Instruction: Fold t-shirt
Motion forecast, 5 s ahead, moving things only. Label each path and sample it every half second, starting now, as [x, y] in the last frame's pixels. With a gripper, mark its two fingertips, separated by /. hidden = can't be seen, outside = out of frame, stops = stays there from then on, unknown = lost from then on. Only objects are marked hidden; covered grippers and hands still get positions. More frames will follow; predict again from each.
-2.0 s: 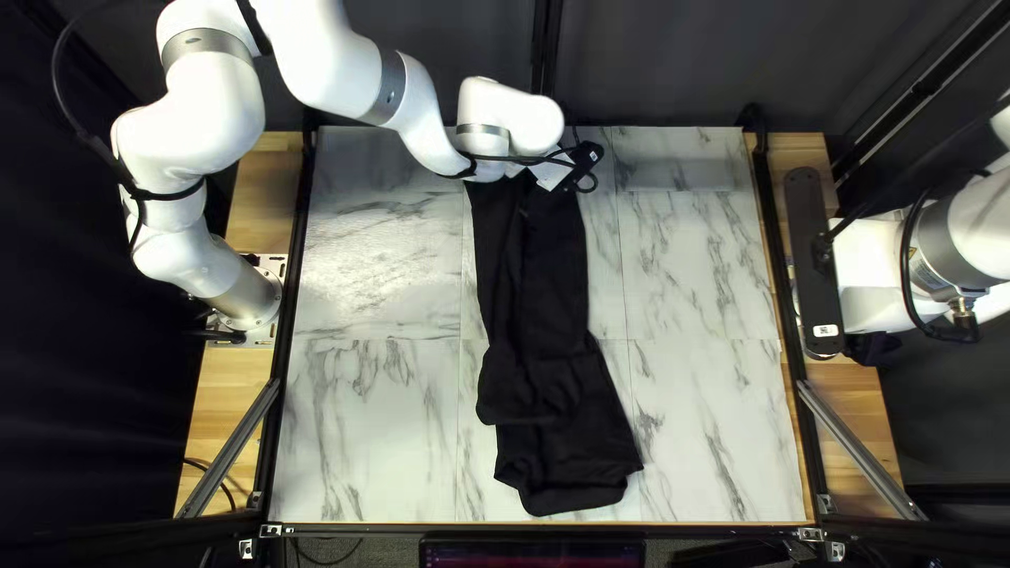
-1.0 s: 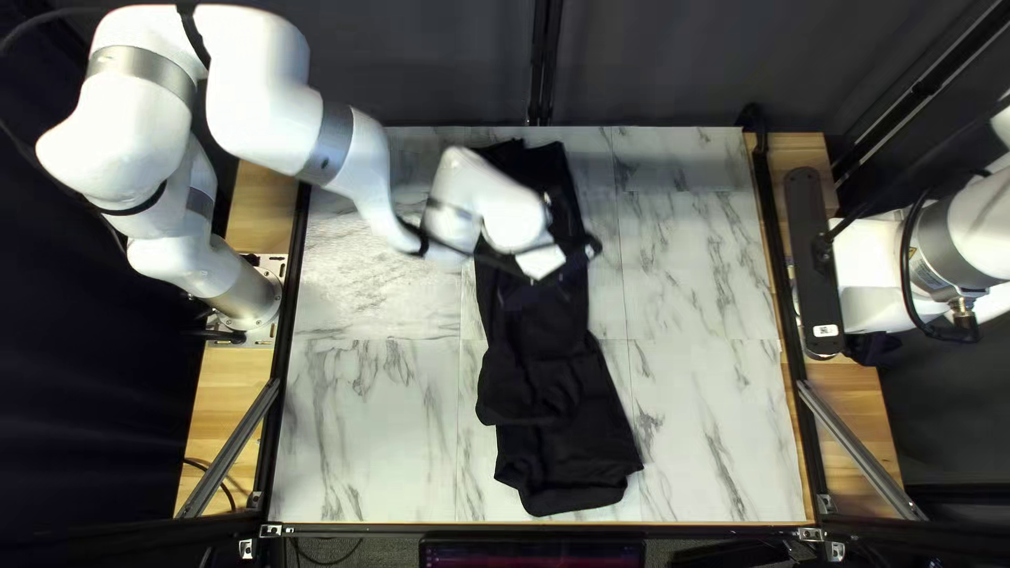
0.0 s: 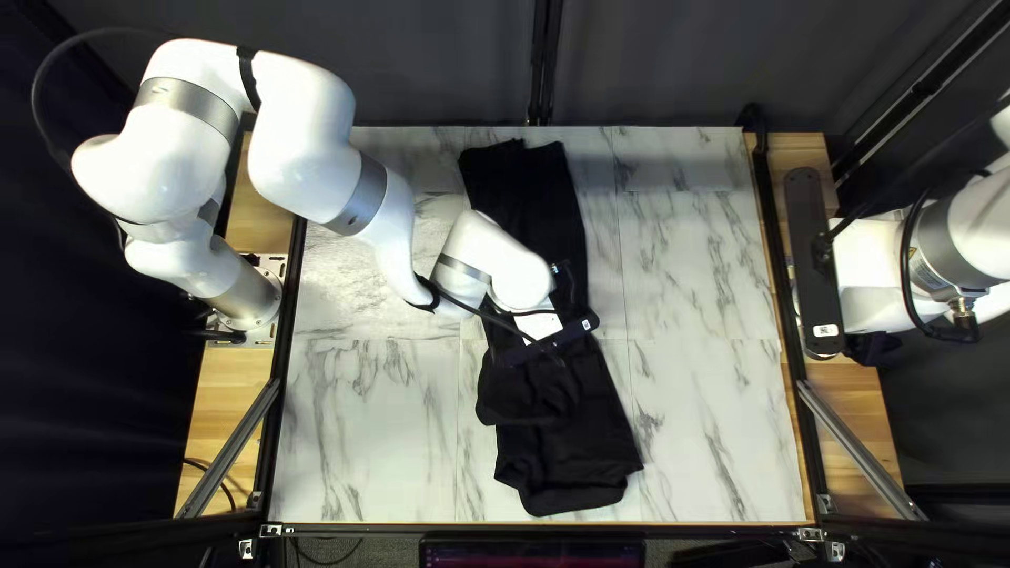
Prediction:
left gripper: [519, 322]/[560, 306] [529, 322]/[570, 307] [539, 322]/[580, 307] [533, 327]/[574, 313] [524, 340]/[565, 328] [542, 346]/[583, 334] [555, 335]/[596, 324] [560, 323]/[601, 312] [552, 334]/[593, 324] [544, 348]/[585, 338] [535, 362]/[576, 353]

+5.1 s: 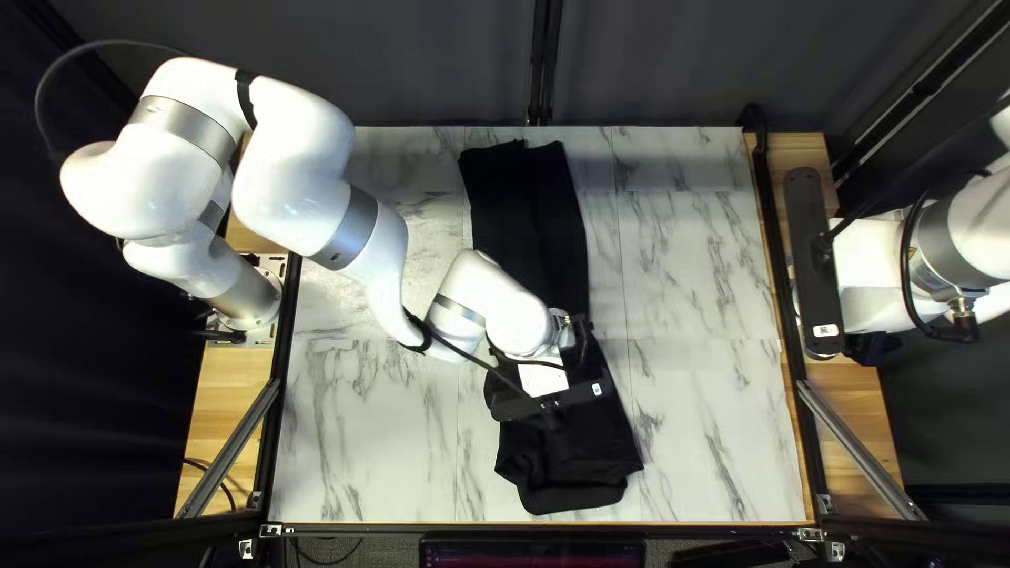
left gripper: [533, 364]/[574, 355] [525, 359]/[567, 349] [518, 353]/[559, 344] [512, 349]/[553, 340] [515, 351]/[556, 344] [518, 353]/[559, 347] [527, 360]/[568, 357] [546, 362]/[587, 361] [566, 336]/[607, 334] [556, 338]/[597, 337] [558, 346]/[599, 346]

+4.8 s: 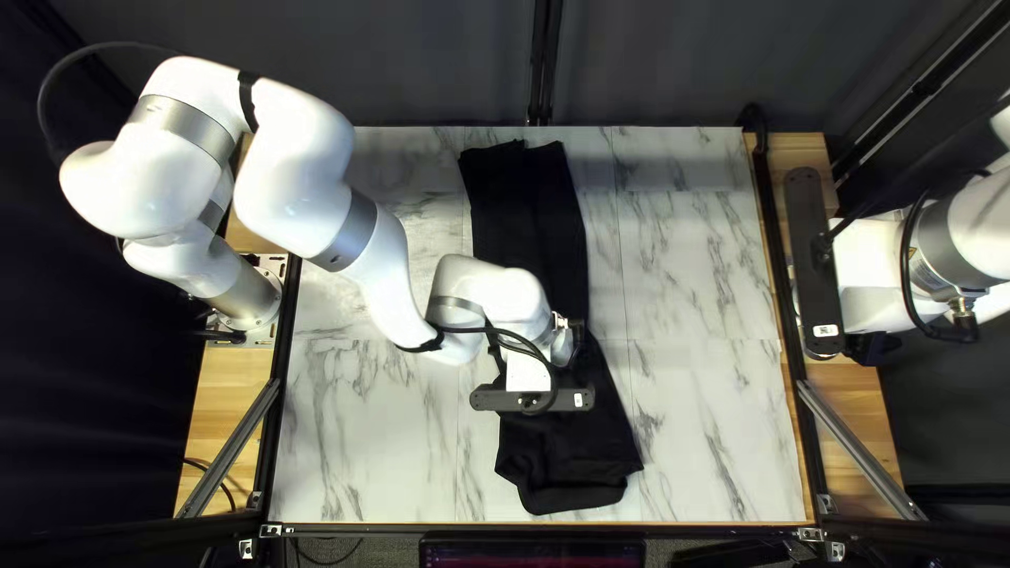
left gripper: [551, 347]/[592, 347] [568, 343]/[609, 345] [573, 330]/[614, 331] [557, 339]/[598, 334] [548, 368]/[586, 358] [540, 398]/[575, 382] [543, 401]/[576, 380] [544, 407]/[577, 387] [541, 400]/[574, 380] [551, 389]/[584, 369] [569, 379]/[603, 359]

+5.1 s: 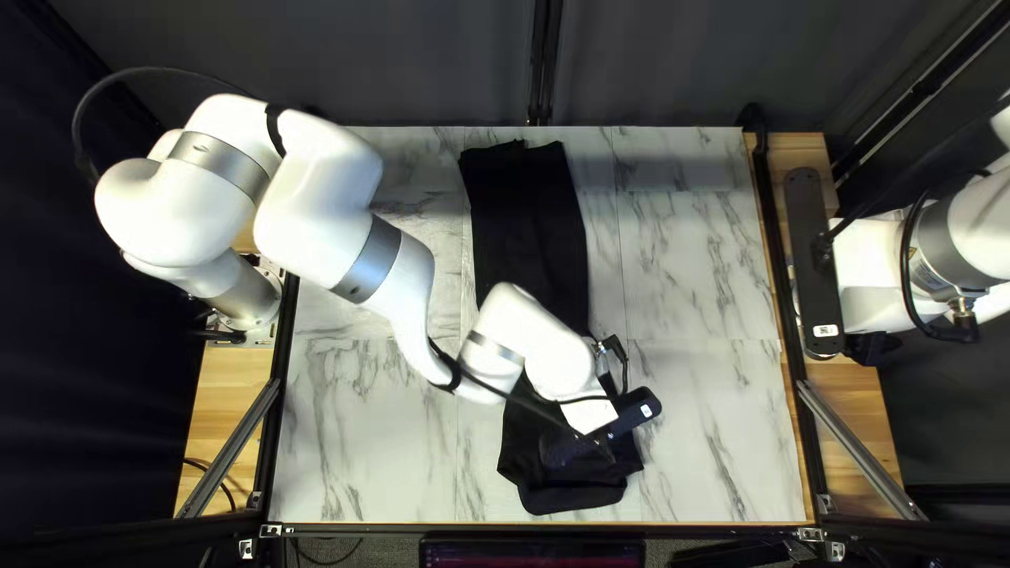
left gripper: [573, 377]/[608, 357] [558, 377]/[592, 356] [543, 377]/[575, 355] [543, 371]/[575, 350] [554, 361]/[587, 341] [546, 351]/[581, 334] [545, 373]/[575, 352] [545, 387]/[572, 365] [549, 381]/[575, 359] [562, 371]/[589, 349] [576, 360]/[603, 338]

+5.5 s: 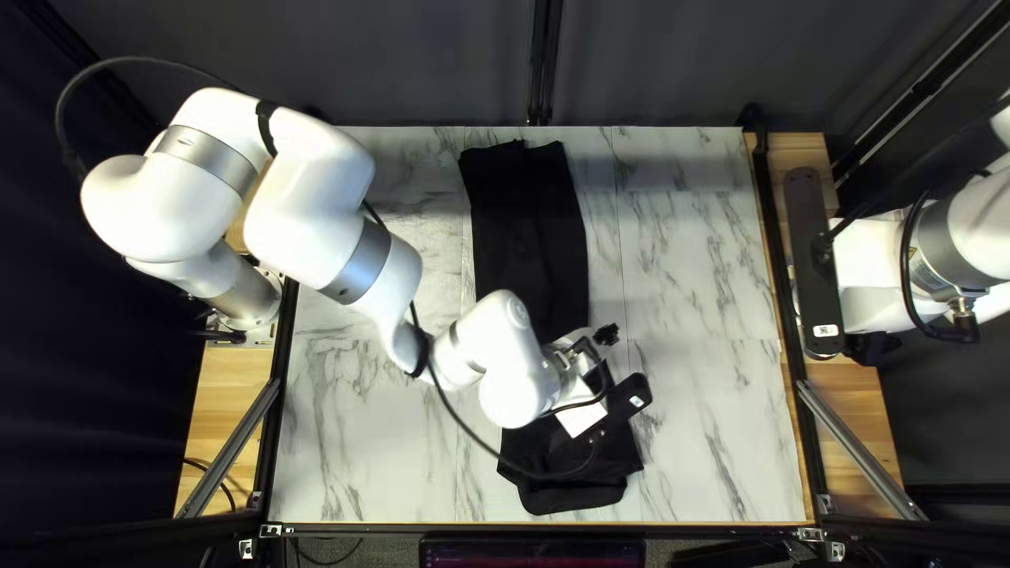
left gripper: [589, 350]/[615, 328] [568, 364]/[595, 342] [564, 365]/[591, 343] [563, 362]/[590, 340] [570, 357]/[597, 335] [575, 351]/[602, 329] [569, 346]/[596, 324] [564, 351]/[591, 329] [556, 348]/[583, 326] [558, 357]/[584, 335] [541, 350]/[567, 327]

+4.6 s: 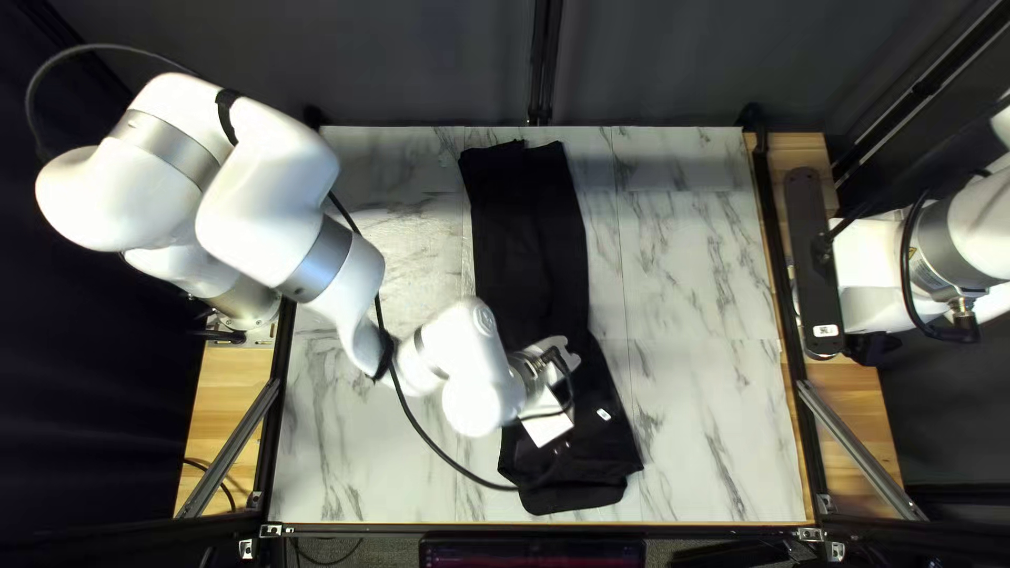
left gripper: [559, 358]/[584, 336] [539, 349]/[564, 327] [525, 359]/[550, 337] [523, 368]/[548, 346] [528, 372]/[553, 350] [534, 374]/[559, 352] [532, 370]/[557, 348] [533, 368]/[558, 346] [548, 375]/[573, 353] [554, 383]/[579, 361] [550, 390]/[576, 368]

